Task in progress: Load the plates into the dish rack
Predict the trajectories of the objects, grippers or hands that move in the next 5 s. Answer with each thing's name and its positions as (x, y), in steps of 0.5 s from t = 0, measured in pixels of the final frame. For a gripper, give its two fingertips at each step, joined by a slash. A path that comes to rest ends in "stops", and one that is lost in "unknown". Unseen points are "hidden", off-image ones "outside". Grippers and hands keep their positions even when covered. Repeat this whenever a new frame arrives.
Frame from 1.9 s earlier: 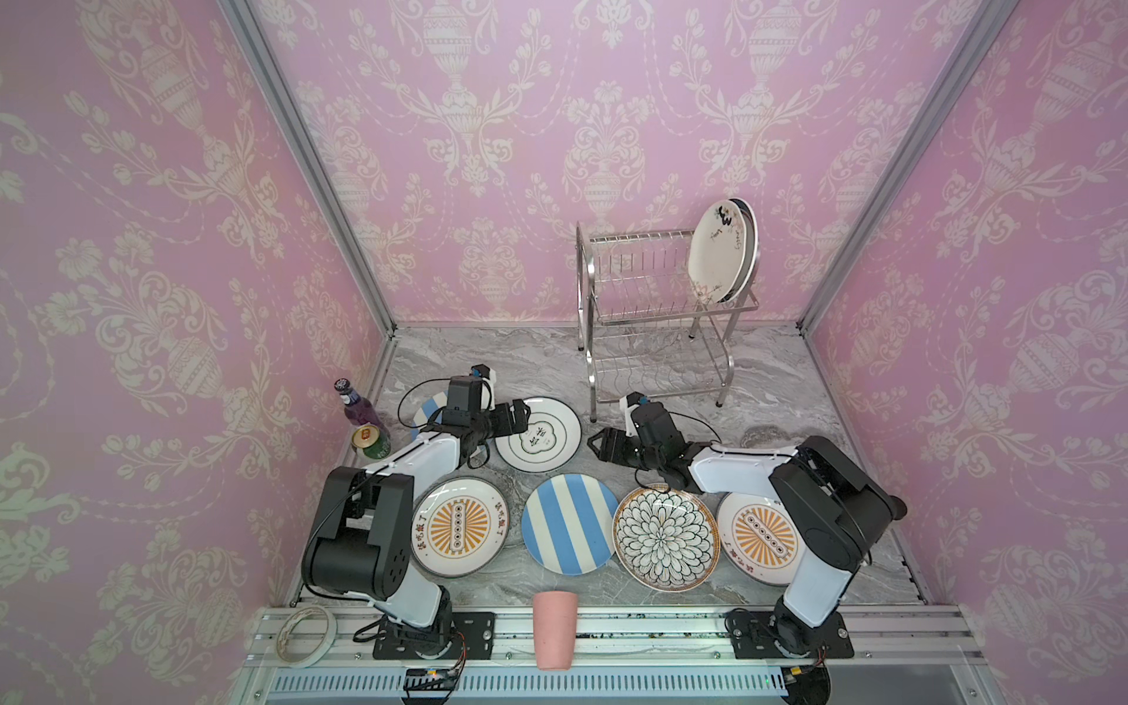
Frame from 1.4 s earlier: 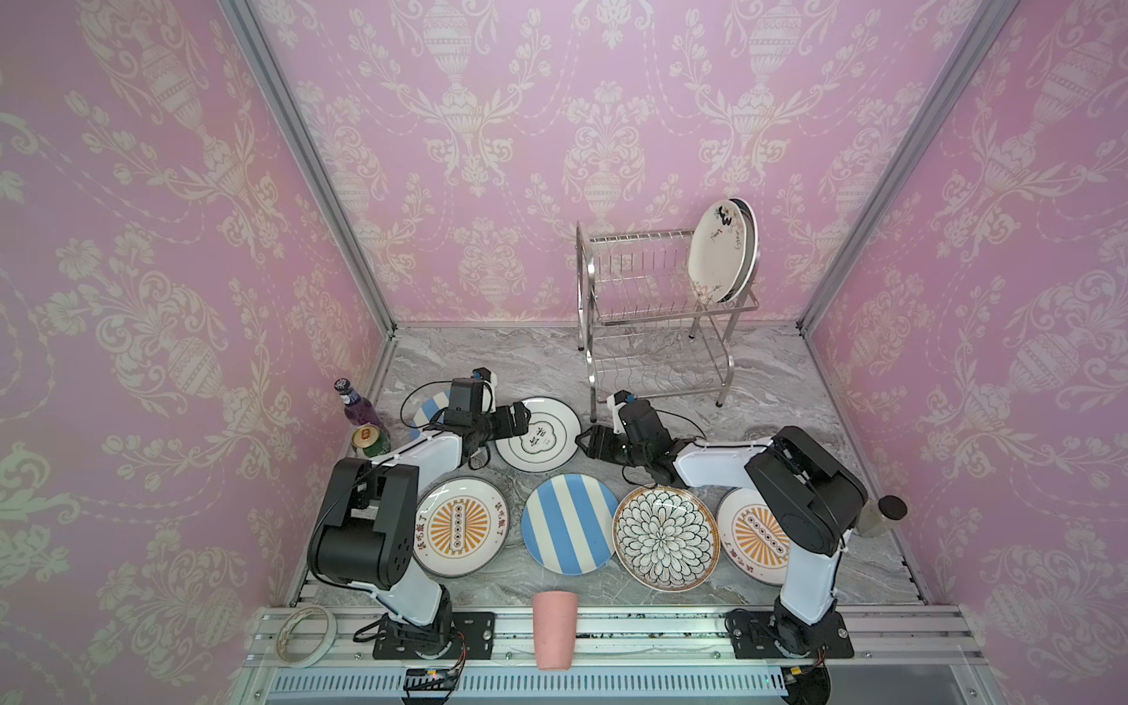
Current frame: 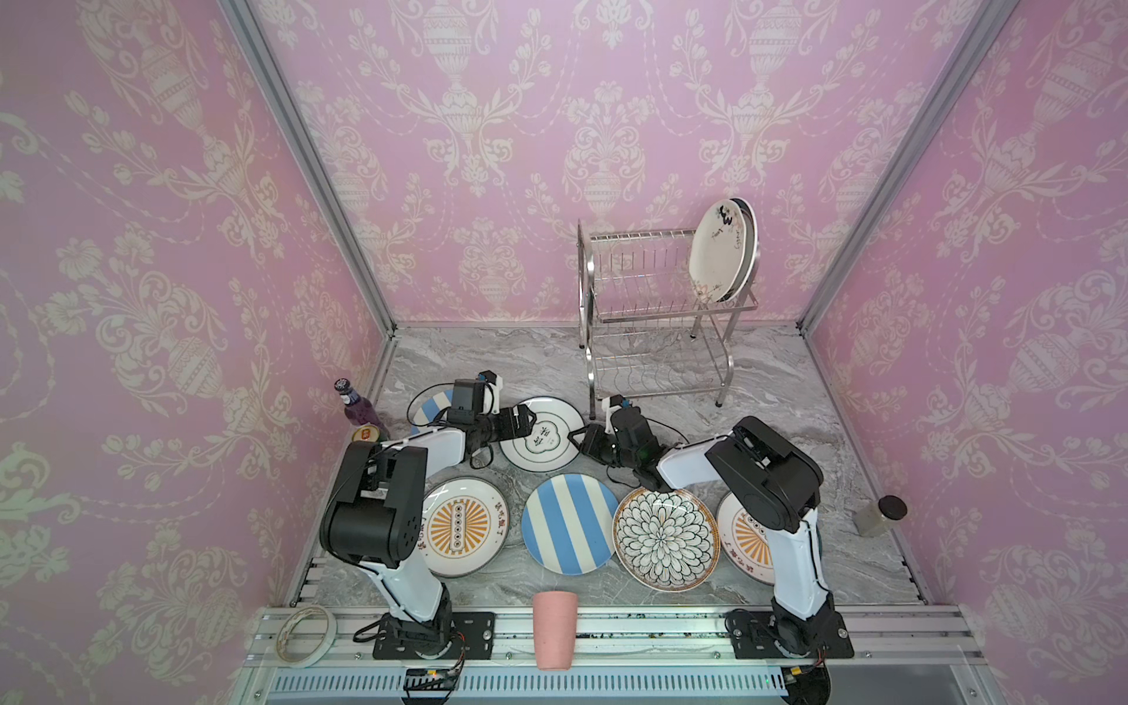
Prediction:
white plate with dark rim: (543, 434) (543, 434) (543, 428) (546, 402) (570, 362) (643, 298) (682, 239) (699, 223) (702, 231) (702, 238) (703, 244)
robot's left gripper: (501, 424)/(535, 418) (502, 424)/(536, 418) (500, 415)/(534, 409) (472, 380)/(512, 375) (478, 361)/(516, 357) (498, 349)/(532, 349) (517, 350)/(549, 352) (516, 352)/(550, 355) stops
robot's right gripper: (568, 435)/(578, 440) (572, 439)/(575, 441) (574, 434)/(576, 435) (576, 425)/(578, 425) (607, 365)/(610, 364) (681, 300)/(684, 299) (734, 229)/(738, 229) (718, 225)/(721, 225) (727, 228)/(730, 228) (723, 236)/(726, 236) (722, 244)/(724, 244)

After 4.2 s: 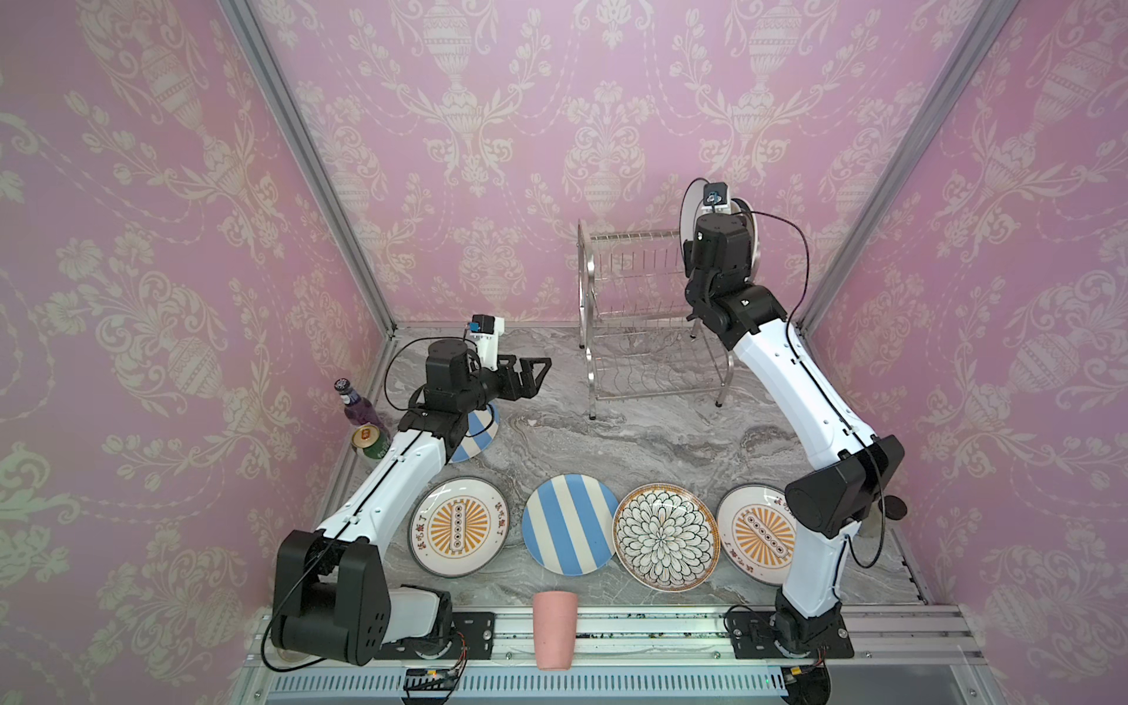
robot's left gripper: (515, 359)/(549, 362) (514, 360)/(549, 364) (514, 361)/(549, 364) (514, 362)/(549, 365) (512, 362)/(547, 364) (489, 358)/(529, 356) (454, 367)/(496, 359) (431, 393)/(471, 377) (433, 404)/(472, 389) (420, 400)/(460, 388) (416, 404)/(455, 392)
robot's right gripper: (725, 231)/(728, 231) (723, 240)/(726, 239) (721, 244)/(724, 244) (717, 244)/(725, 244) (708, 240)/(726, 238) (715, 230)/(746, 227) (629, 312)/(655, 302) (515, 418)/(534, 410) (495, 432)/(513, 432) stops

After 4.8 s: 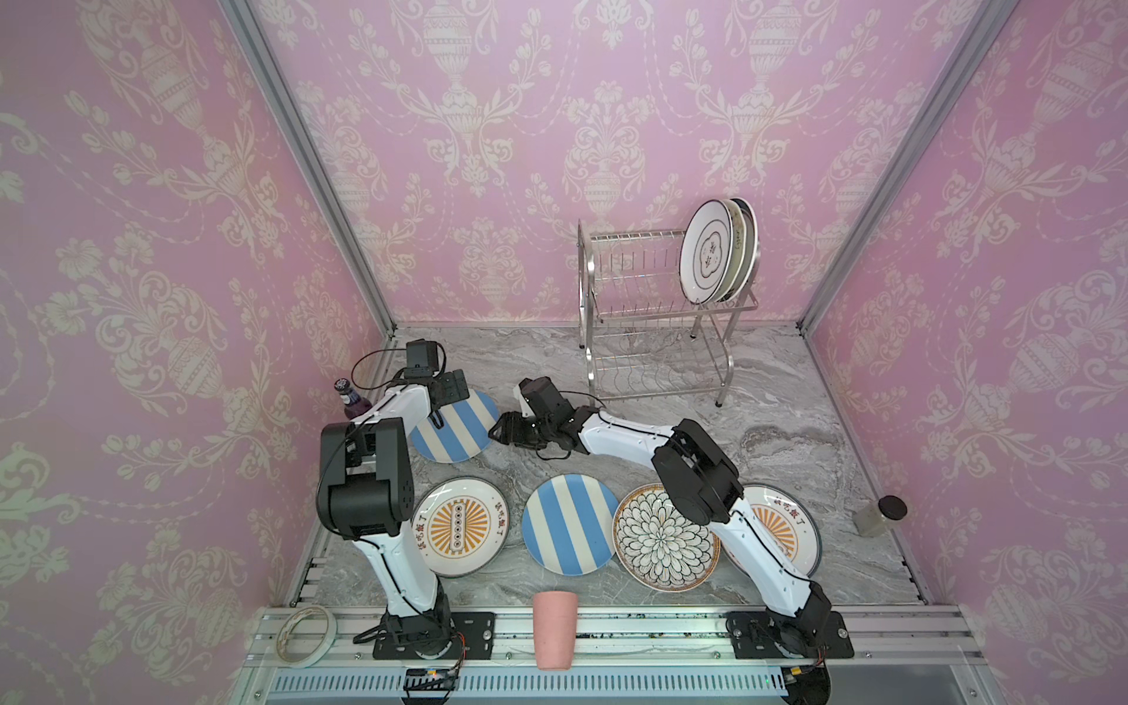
blue and white striped plate: (455, 427) (453, 426) (452, 425) (452, 424) (459, 420) (465, 416) (500, 393) (567, 314) (673, 257) (696, 241) (696, 252)
robot's left gripper: (418, 398)/(457, 386) (415, 408)/(454, 395) (422, 409)/(459, 396) (428, 409)/(464, 394) (434, 406)/(468, 390) (431, 385)/(466, 368) (436, 355)/(472, 341) (439, 344)/(477, 331) (455, 348)/(492, 337) (465, 352)/(502, 344) (465, 352)/(502, 345)
robot's right gripper: (489, 433)/(508, 437) (484, 427)/(503, 433) (479, 421)/(494, 430) (479, 421)/(488, 427) (485, 425)/(487, 426) (500, 415)/(501, 415) (532, 390)/(533, 390) (605, 321)/(606, 320) (708, 278)/(710, 277) (718, 252)/(720, 252) (715, 256)/(716, 256)

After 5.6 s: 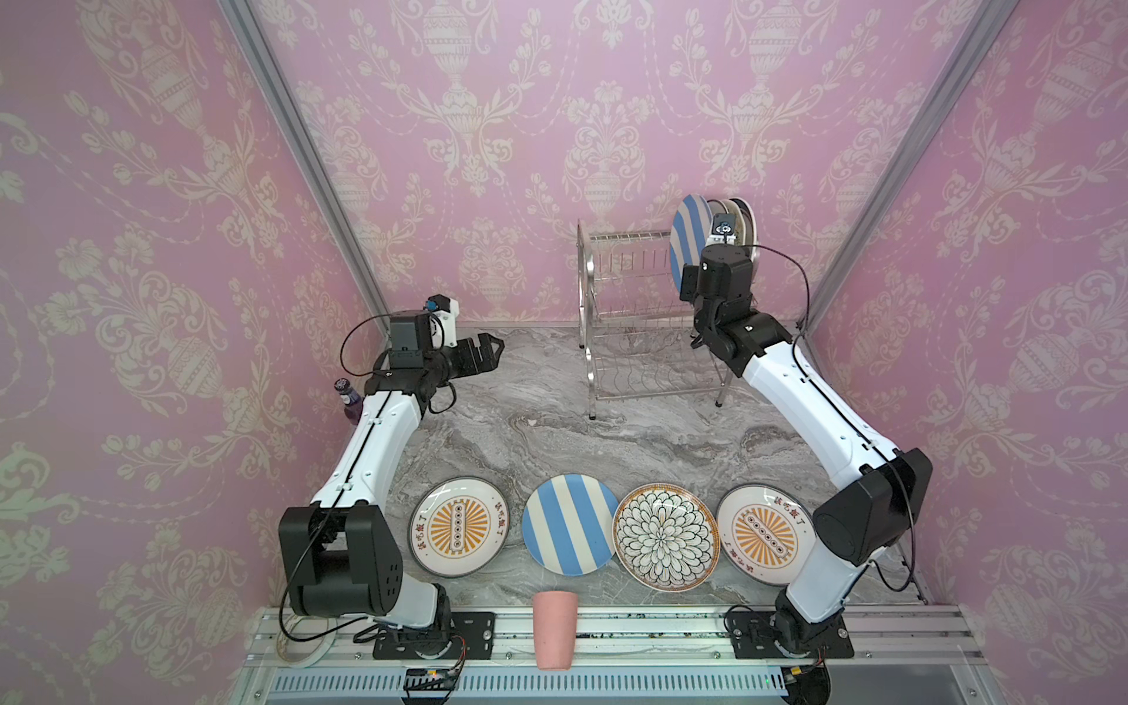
orange sunburst plate: (769, 534) (769, 534) (769, 534) (769, 534) (769, 534) (769, 534) (769, 534) (769, 534) (763, 525) (745, 499) (731, 480)
robot's left gripper: (465, 352)/(502, 345) (465, 352)/(502, 345) (465, 351)/(502, 344) (464, 349)/(502, 342) (464, 349)/(502, 341) (494, 349)/(531, 348) (556, 382)/(587, 394) (576, 398)/(604, 413) (580, 401)/(607, 417) stops
robot's right gripper: (711, 258)/(713, 258) (707, 254)/(708, 255) (706, 260)/(714, 260) (698, 239)/(722, 238) (670, 234)/(701, 229) (723, 330)/(757, 328) (724, 475)/(754, 486) (713, 491)/(737, 508) (707, 480)/(730, 497) (693, 447)/(714, 462) (664, 405)/(684, 416)

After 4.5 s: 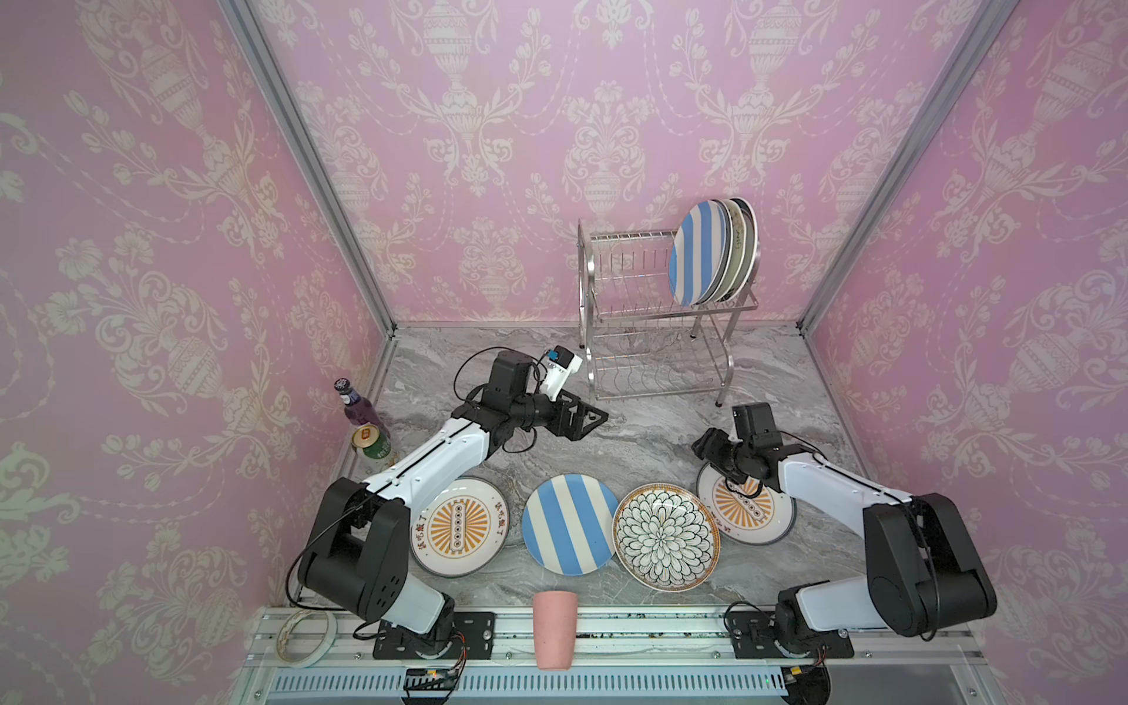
orange sunburst plate: (745, 499) (731, 480) (723, 468) (723, 467) (723, 467) (723, 467) (716, 460) (737, 455) (719, 422) (672, 372) (666, 297)
robot's left gripper: (580, 402)/(607, 418) (583, 409)/(610, 424) (589, 416)/(616, 431) (591, 412)/(617, 428) (590, 412)/(616, 428) (589, 413)/(616, 429) (585, 409)/(613, 427) (570, 393)/(601, 410) (543, 358)/(578, 369) (527, 356)/(562, 363) (529, 357)/(563, 363)
robot's right gripper: (693, 447)/(714, 462) (664, 405)/(684, 416) (743, 456)/(767, 469) (755, 487)/(774, 500) (749, 491)/(762, 503) (747, 485)/(756, 497) (747, 484)/(750, 488) (772, 469)/(774, 471) (763, 425)/(765, 426) (707, 374)/(710, 374) (720, 278)/(723, 278)

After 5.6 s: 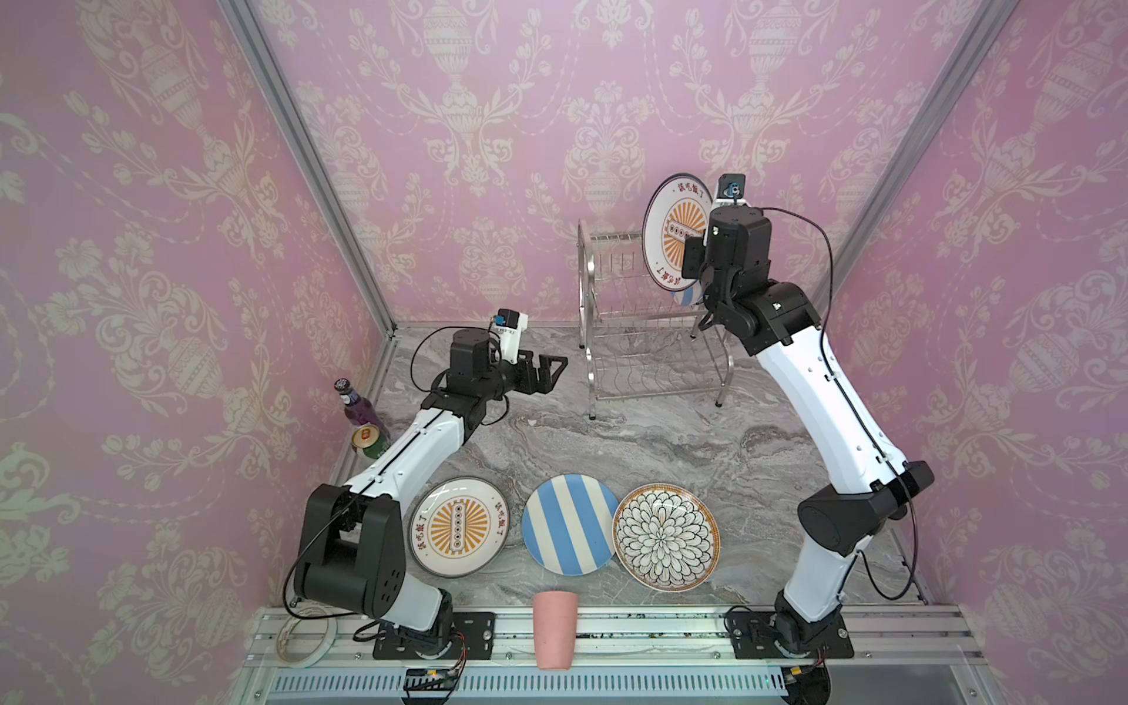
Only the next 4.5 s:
orange sunburst plate: (680, 233) (684, 226) (673, 240) (673, 238) (679, 225) (676, 239) (673, 244) (677, 250) stops
robot's right gripper: (714, 230)/(717, 230) (712, 223)/(715, 223) (696, 232)/(699, 231) (696, 229)/(699, 229) (707, 215)/(710, 215) (698, 231)/(701, 231) (696, 235)/(699, 235) (691, 235)/(698, 234) (679, 234)/(699, 229) (697, 244)/(737, 238)

